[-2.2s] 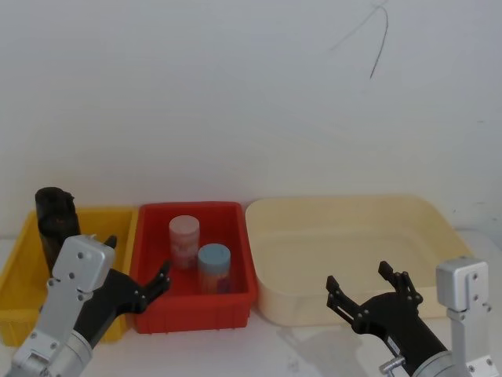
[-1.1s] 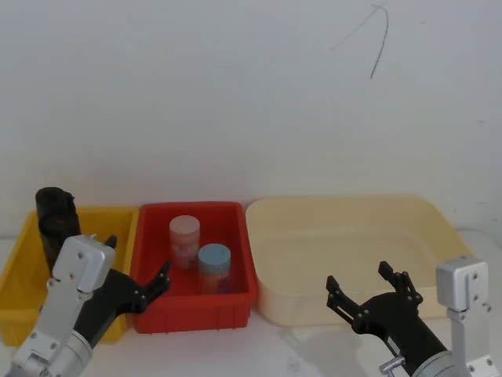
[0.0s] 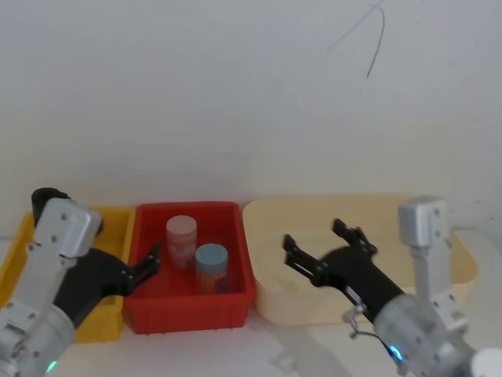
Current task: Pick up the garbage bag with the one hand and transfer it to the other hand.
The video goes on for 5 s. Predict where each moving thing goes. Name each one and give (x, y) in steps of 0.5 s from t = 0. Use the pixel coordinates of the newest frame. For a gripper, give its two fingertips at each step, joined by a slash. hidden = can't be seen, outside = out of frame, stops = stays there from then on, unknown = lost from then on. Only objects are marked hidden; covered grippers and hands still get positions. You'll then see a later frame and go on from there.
left gripper: (100, 223)/(158, 247) (31, 253)/(95, 269) (0, 263)/(47, 276) (0, 251)/(47, 265) (11, 243)/(64, 257) (27, 236)/(82, 249) (41, 232)/(92, 243) (46, 231)/(97, 242) stops
right gripper: (288, 239)/(337, 224) (232, 215)/(278, 196) (205, 204)/(252, 185) (201, 204)/(247, 185) (203, 209)/(247, 189) (204, 215)/(248, 194) (205, 226)/(247, 203) (201, 241)/(243, 217) (193, 253)/(234, 229) (190, 261)/(230, 236) (190, 264)/(229, 239)

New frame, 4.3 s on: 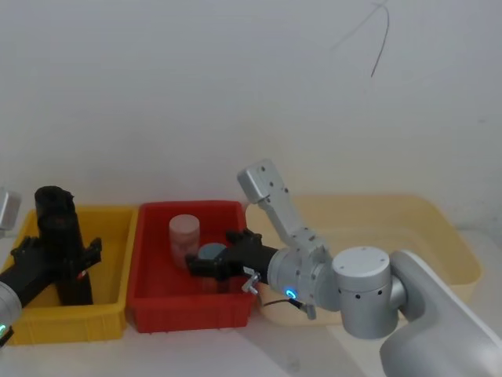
black garbage bag roll: (66, 262) (66, 262) (66, 262) (66, 262) (66, 262) (67, 262) (70, 261) (74, 248) (101, 214) (156, 178) (210, 142)
toothpick jar with blue lid: (213, 269) (213, 269) (213, 269) (213, 269) (213, 269) (213, 269) (213, 269) (214, 262) (237, 240) (289, 208) (341, 177)
left gripper: (47, 230)/(98, 242) (47, 230)/(98, 242) (47, 230)/(98, 242) (47, 230)/(98, 242) (49, 230)/(96, 241) (52, 231)/(91, 240) (54, 232)/(88, 240) (58, 219)/(92, 227) (86, 185)/(120, 193) (143, 150)/(173, 158) (200, 115)/(227, 123)
right gripper: (190, 260)/(230, 235) (190, 263)/(229, 238) (190, 266)/(229, 241) (191, 269)/(230, 244) (195, 268)/(228, 246) (199, 265)/(225, 248) (199, 265)/(224, 249) (200, 257)/(227, 240) (223, 231)/(252, 215) (276, 200)/(307, 186) (328, 168)/(362, 156)

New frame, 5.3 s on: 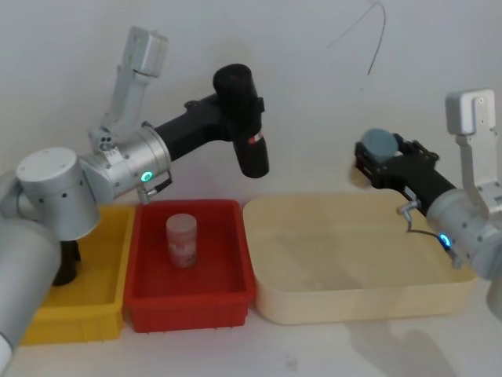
black garbage bag roll: (243, 121) (258, 129) (266, 133) stops
toothpick jar with blue lid: (372, 158) (387, 228) (400, 255) (405, 254) hidden hidden (405, 254) (405, 254) hidden hidden hidden
left gripper: (235, 93)/(260, 102) (251, 103)/(275, 112) (259, 107)/(283, 116) (261, 108)/(284, 117) stops
right gripper: (360, 148)/(395, 138) (375, 178)/(418, 166) (376, 194)/(424, 180) (354, 202)/(401, 184) (304, 205)/(350, 182) (277, 196)/(324, 170) (273, 182)/(320, 154) (265, 174)/(313, 146) (257, 171)/(304, 145) (249, 170)/(296, 144) (250, 167)/(292, 145)

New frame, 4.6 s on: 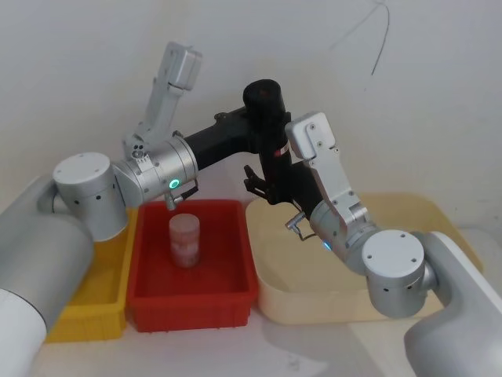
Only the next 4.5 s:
black garbage bag roll: (270, 134) (269, 135) (269, 135) (266, 137) (279, 134) (324, 138) (349, 173) (354, 224) (352, 234) (351, 233)
right gripper: (248, 170)/(295, 144) (251, 167)/(291, 146) (254, 164)/(288, 147) (254, 162)/(284, 148) (268, 157)/(298, 145) (310, 159)/(341, 149) (329, 163)/(365, 152) (326, 163)/(367, 150) (322, 163)/(368, 147) (319, 163)/(369, 145)

